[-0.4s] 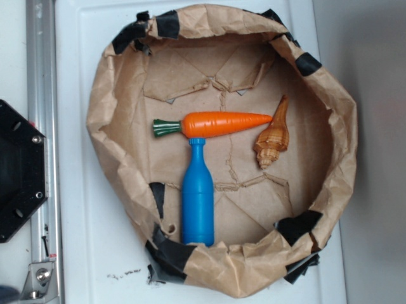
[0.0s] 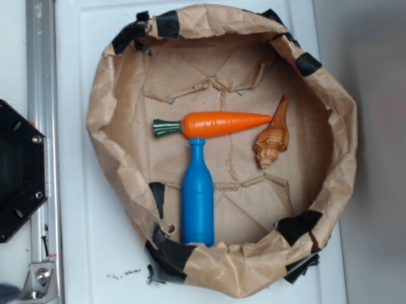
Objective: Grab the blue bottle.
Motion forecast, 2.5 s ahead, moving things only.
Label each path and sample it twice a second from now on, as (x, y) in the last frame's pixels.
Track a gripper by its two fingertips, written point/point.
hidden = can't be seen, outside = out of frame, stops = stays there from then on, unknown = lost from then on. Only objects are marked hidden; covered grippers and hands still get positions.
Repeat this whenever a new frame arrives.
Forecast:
blue plastic bottle: (197, 198) (197, 198) (197, 198) (191, 198) (188, 188) (221, 101)
black robot gripper: outside (117, 158)/(160, 198) (150, 171)/(193, 198) (170, 188)/(209, 205) (174, 179)/(203, 195) (211, 82)/(238, 110)

